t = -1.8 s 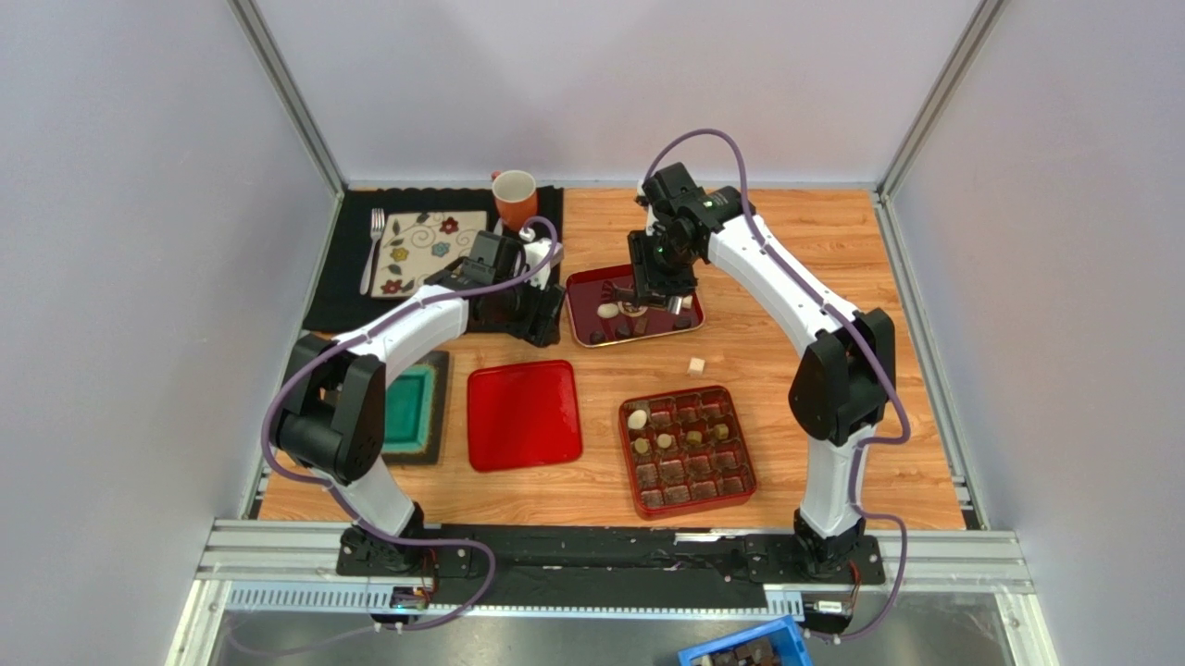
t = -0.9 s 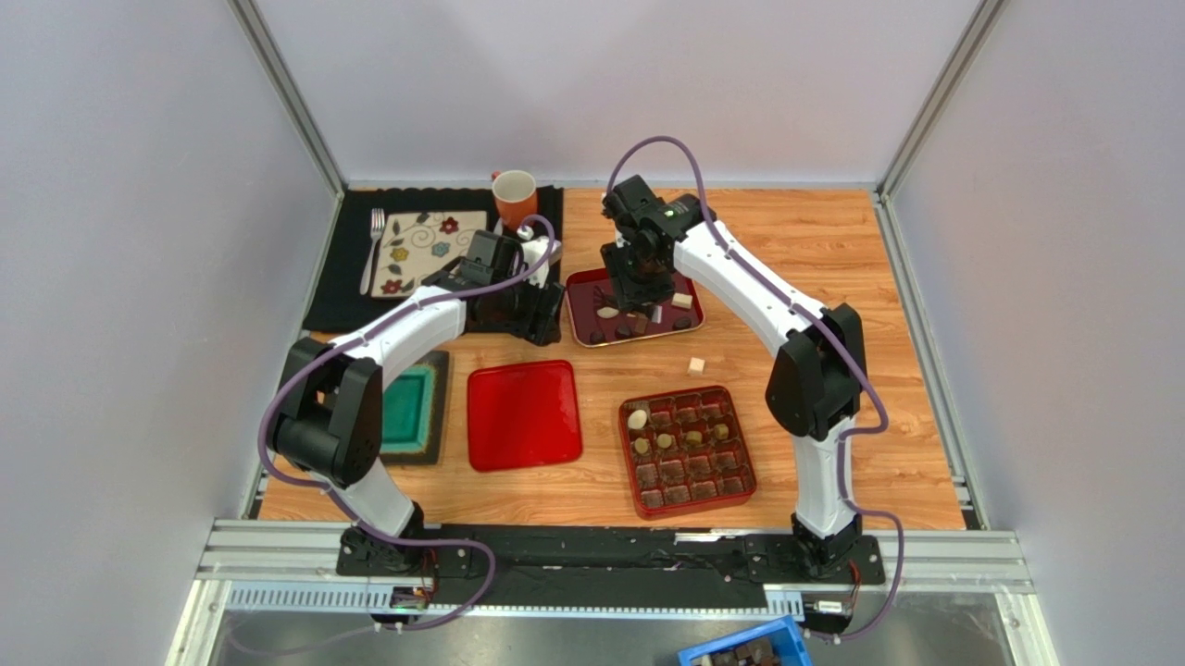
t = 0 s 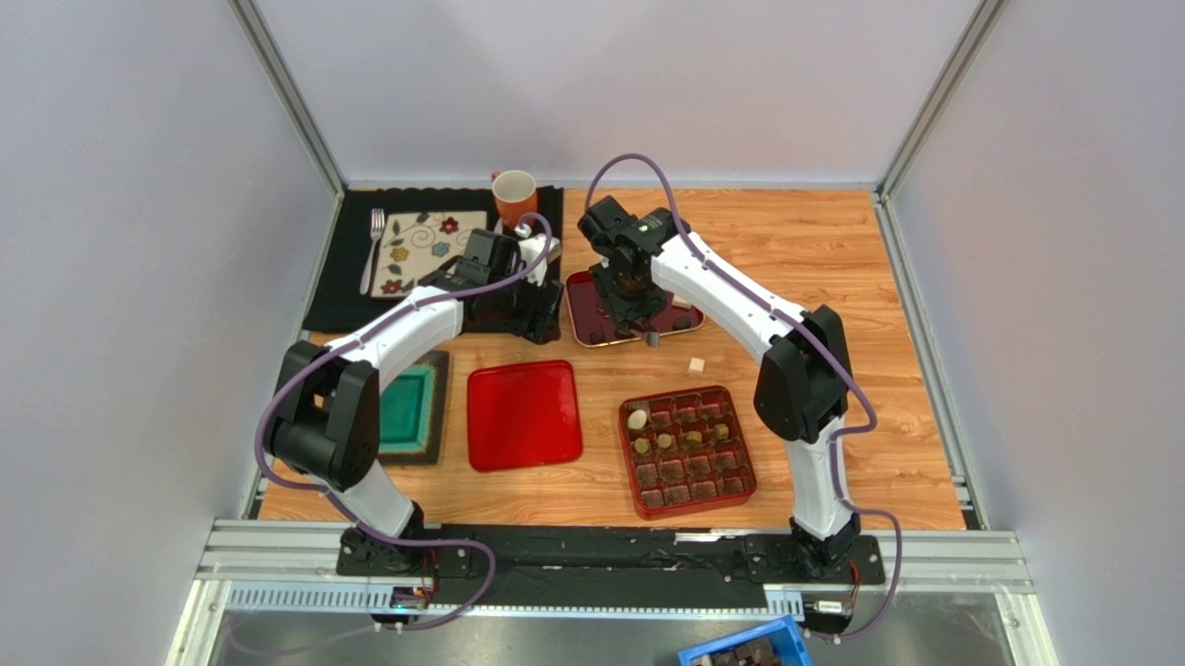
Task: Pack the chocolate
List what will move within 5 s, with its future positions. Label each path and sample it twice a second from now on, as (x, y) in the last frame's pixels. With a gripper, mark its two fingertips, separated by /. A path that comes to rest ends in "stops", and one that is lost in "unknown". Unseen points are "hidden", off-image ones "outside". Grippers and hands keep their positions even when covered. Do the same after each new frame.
metal tongs: (629, 320) (630, 323) (647, 326) (676, 337) (704, 378) (705, 410) (710, 434) (710, 431) (708, 391) (709, 326) (693, 297)
white oval chocolate: (607, 311) (607, 309) (620, 306) (642, 312) (659, 351) (654, 384) (659, 416) (664, 437) stops
robot's right gripper: (626, 327)/(646, 318) (630, 328)/(646, 321) (634, 315)/(647, 310) (673, 342)/(686, 338) (702, 384)/(717, 380) (701, 417)/(716, 414) (704, 441)/(720, 438) (704, 447)/(728, 442) (703, 392)/(729, 387) (710, 335)/(735, 332) (689, 304)/(712, 301)

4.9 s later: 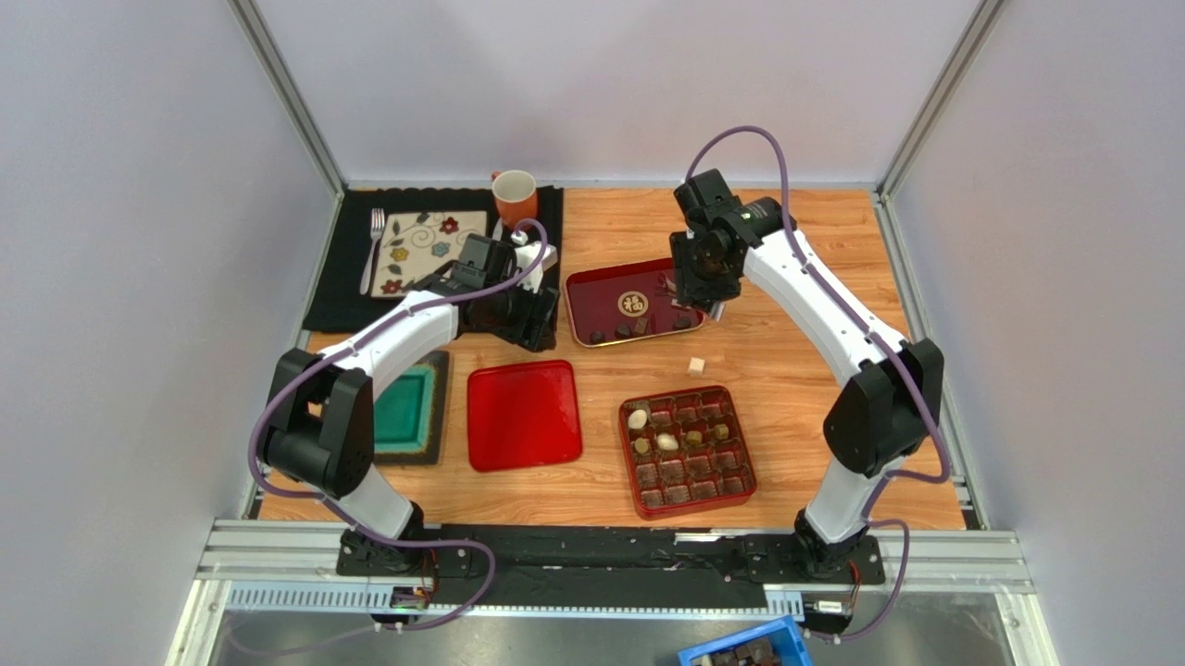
metal tongs: (693, 298) (696, 296) (696, 303) (696, 302) (694, 297) (725, 330) (731, 382) (734, 408) (730, 416) (705, 366) (662, 322)
white rectangular chocolate: (681, 300) (681, 300) (681, 300) (679, 296) (674, 289) (692, 315) (686, 363) (687, 391) (689, 414) stops
robot's right gripper: (687, 302)/(711, 299) (694, 302)/(718, 300) (694, 308)/(717, 305) (695, 310)/(712, 308) (693, 301)/(707, 300) (720, 328)/(735, 326) (731, 392)/(745, 391) (733, 420)/(748, 419) (725, 422)/(750, 421) (702, 370)/(726, 368) (655, 327)/(677, 323)

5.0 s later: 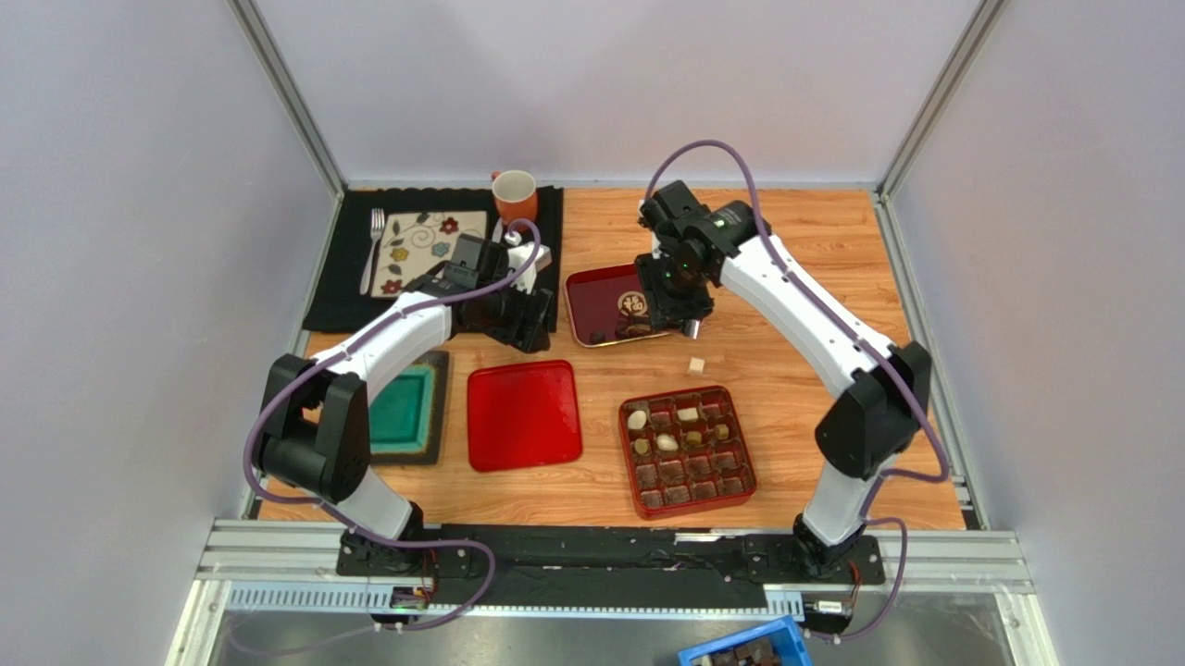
metal tongs: (663, 322) (653, 316) (652, 321) (652, 329) (647, 329) (661, 334) (699, 349) (672, 319) stops
dark round chocolate: (624, 331) (624, 331) (624, 331) (624, 331) (625, 331) (620, 330) (591, 331) stops
robot's right gripper: (656, 329)/(679, 324) (648, 314)/(668, 310) (648, 328)/(667, 324) (651, 338)/(669, 332) (651, 338)/(665, 332) (659, 329)/(670, 325) (700, 358)/(714, 353) (668, 321)/(688, 315) (664, 322)/(686, 316) (662, 326)/(678, 321) (662, 327)/(674, 323)

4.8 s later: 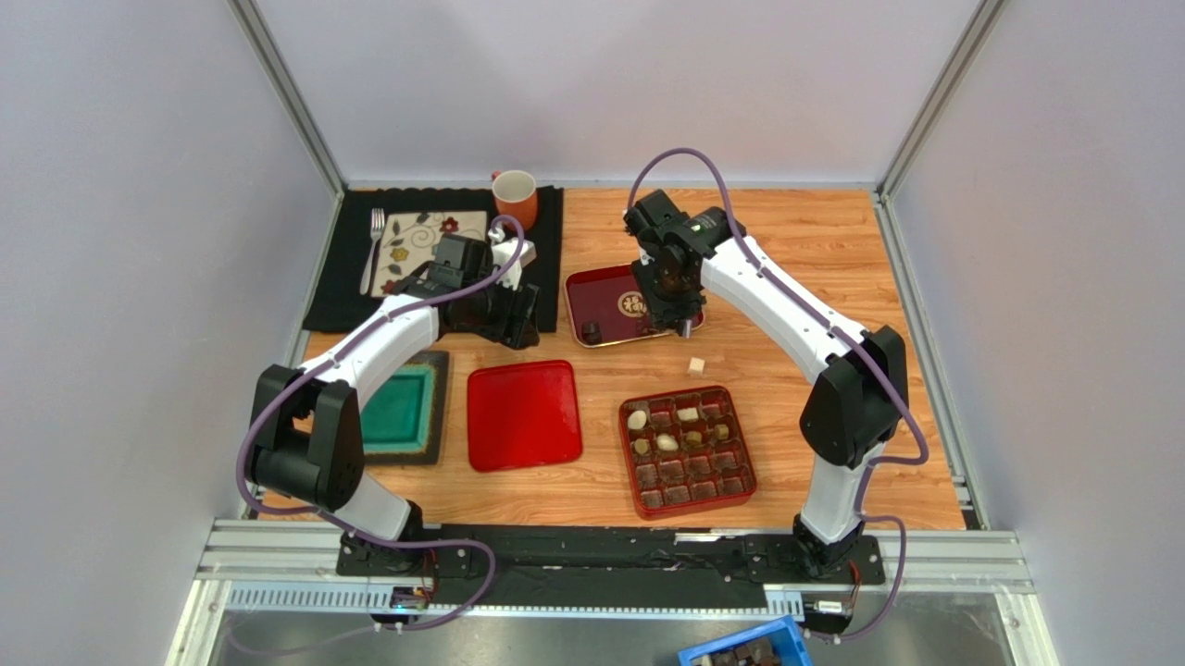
metal tongs: (663, 318) (668, 313) (696, 382) (711, 442) (715, 467) (713, 468) (706, 429) (735, 365) (743, 346) (737, 350) (717, 357)
white oval chocolate: (667, 442) (667, 442) (667, 442) (667, 442) (667, 442) (667, 442) (667, 442) (667, 442) (667, 442) (642, 430) (619, 417)
white rectangular chocolate: (689, 414) (689, 414) (689, 414) (689, 414) (689, 414) (689, 414) (689, 414) (689, 414) (689, 414) (660, 401) (635, 387)
brown rectangular chocolate: (646, 326) (644, 315) (647, 370) (645, 426) (650, 458) (656, 470) (648, 470) (648, 470) (648, 470) (628, 461) (607, 448)
red compartment chocolate box: (687, 451) (687, 451) (687, 451) (687, 451) (687, 451) (687, 451) (687, 451) (687, 451) (687, 451) (663, 440) (640, 424)
robot's left gripper: (508, 328)/(537, 340) (508, 328)/(537, 340) (507, 328)/(535, 339) (504, 328)/(533, 339) (501, 329)/(531, 342) (505, 328)/(534, 341) (554, 348)/(578, 368) (589, 368)/(613, 389) (611, 388)/(634, 413) (589, 376)/(612, 403) (556, 360)/(580, 387)
robot's right gripper: (661, 327)/(674, 323) (666, 317)/(678, 313) (706, 381)/(718, 376) (714, 452)/(724, 447) (713, 469)/(724, 465) (707, 478)/(727, 470) (701, 427)/(724, 421) (733, 351)/(759, 352) (737, 347)/(763, 348) (734, 353)/(759, 353) (715, 365)/(738, 363)

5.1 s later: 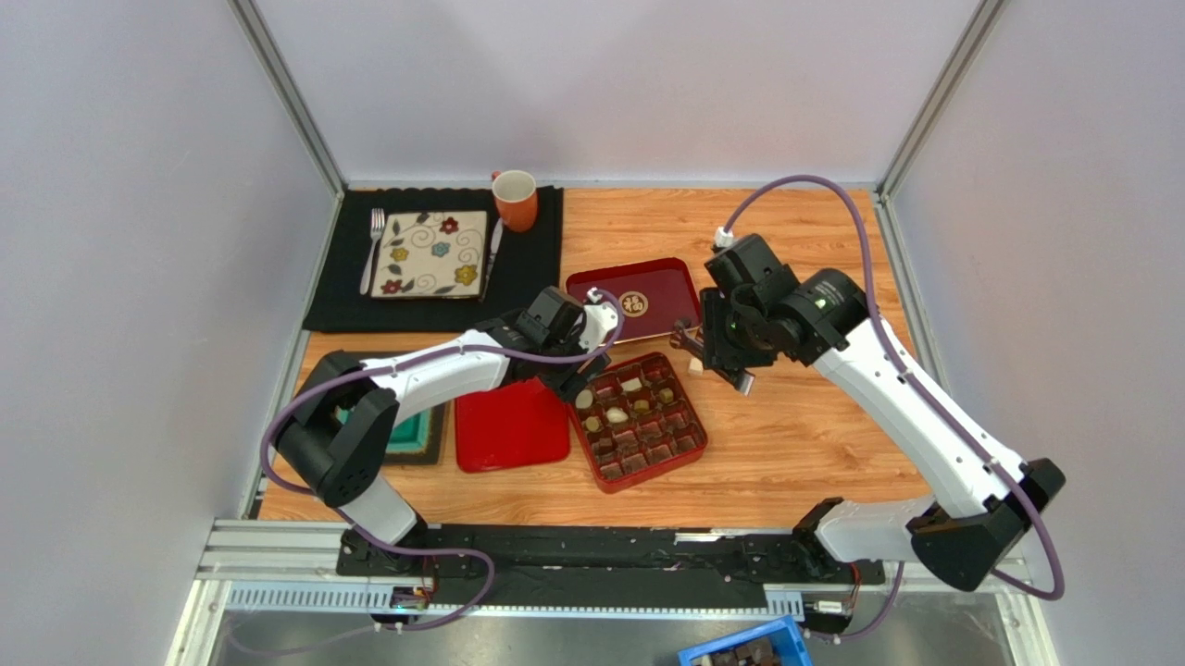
metal tongs: (713, 359) (652, 317) (621, 324) (618, 327) (626, 323) (653, 331) (685, 416) (692, 438) (683, 431) (662, 387) (636, 350)
dark round chocolate: hidden (591, 327) (591, 327) (592, 327) (599, 321) (616, 323) (636, 409) (644, 432) (640, 435) (630, 439) (628, 440)
robot's left gripper: (557, 360)/(580, 387) (532, 292)/(568, 317) (490, 332)/(527, 340) (494, 334)/(529, 342) (494, 334)/(529, 342) (494, 335)/(528, 343) stops
robot's right gripper: (708, 361)/(731, 359) (648, 318)/(672, 315) (617, 323)/(639, 320) (615, 329)/(630, 325) (624, 320)/(636, 317) (654, 330)/(667, 327) (683, 424)/(695, 419) (684, 441)/(698, 435) (673, 438)/(689, 431) (660, 403)/(679, 395) (639, 341)/(658, 334)

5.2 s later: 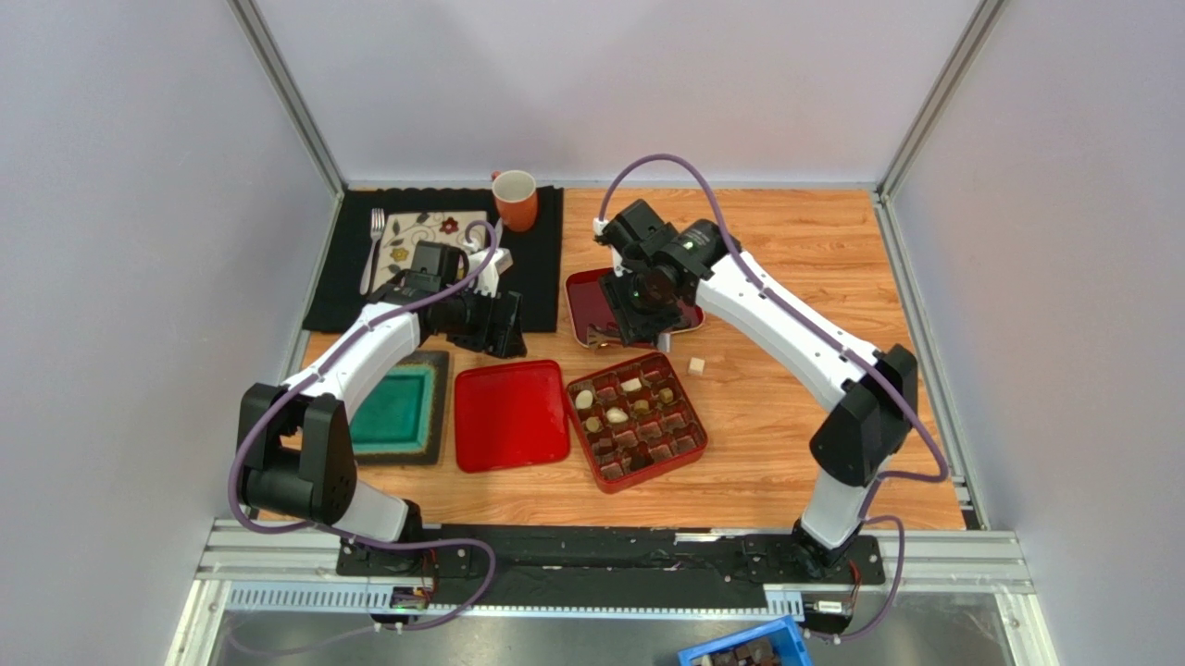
metal tongs: (628, 340) (620, 329) (621, 331) (622, 331) (638, 323) (636, 320) (620, 325) (615, 329) (622, 324) (647, 324) (681, 363)
dark square chocolate: (592, 337) (592, 337) (592, 337) (592, 337) (590, 338) (589, 339) (589, 339) (589, 338) (593, 330) (612, 325) (637, 358)
robot's right gripper: (628, 340)/(646, 333) (618, 329)/(636, 322) (620, 332)/(637, 325) (623, 331)/(635, 325) (638, 317)/(651, 312) (629, 321)/(649, 313) (617, 327)/(637, 320) (613, 331)/(630, 325) (617, 325)/(628, 321) (640, 313)/(653, 308) (675, 358)/(688, 354)

